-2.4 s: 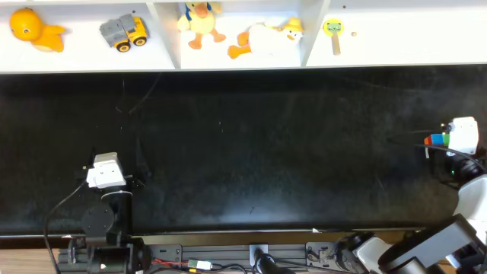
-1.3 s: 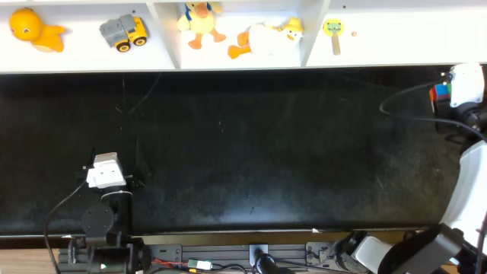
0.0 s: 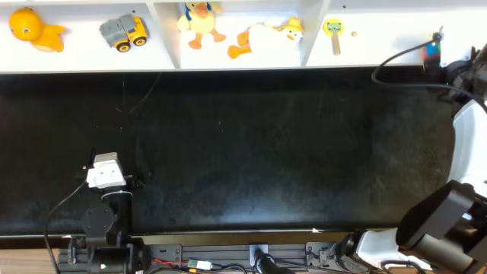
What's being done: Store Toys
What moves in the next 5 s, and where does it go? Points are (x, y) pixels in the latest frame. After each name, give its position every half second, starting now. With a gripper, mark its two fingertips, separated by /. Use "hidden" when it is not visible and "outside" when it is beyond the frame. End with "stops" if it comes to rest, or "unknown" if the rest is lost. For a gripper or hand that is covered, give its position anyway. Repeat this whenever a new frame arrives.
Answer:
multicolored puzzle cube: (435, 54) (429, 48) (423, 43) (421, 40) (419, 37) (415, 36) stops
robot's right gripper: (429, 61)/(451, 54) (422, 52)/(444, 46) (419, 48)/(440, 42) (416, 49)/(436, 43) (415, 41)/(436, 35) (404, 38)/(423, 32) (406, 38)/(425, 32) (407, 40)/(426, 35) (407, 41)/(428, 36) (398, 44)/(437, 34) (394, 56)/(433, 46)

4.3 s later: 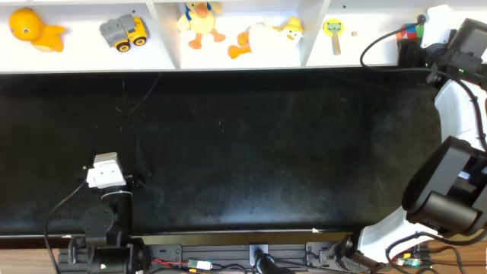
robot's right gripper: (401, 43)/(434, 34) (396, 49)/(434, 39) (388, 74)/(427, 64) (362, 103)/(402, 92) (332, 103)/(372, 93) (328, 124)/(369, 116) (323, 140)/(363, 132) (320, 147)/(359, 137) (330, 141)/(371, 134) (336, 138)/(380, 134) (338, 138)/(377, 134)

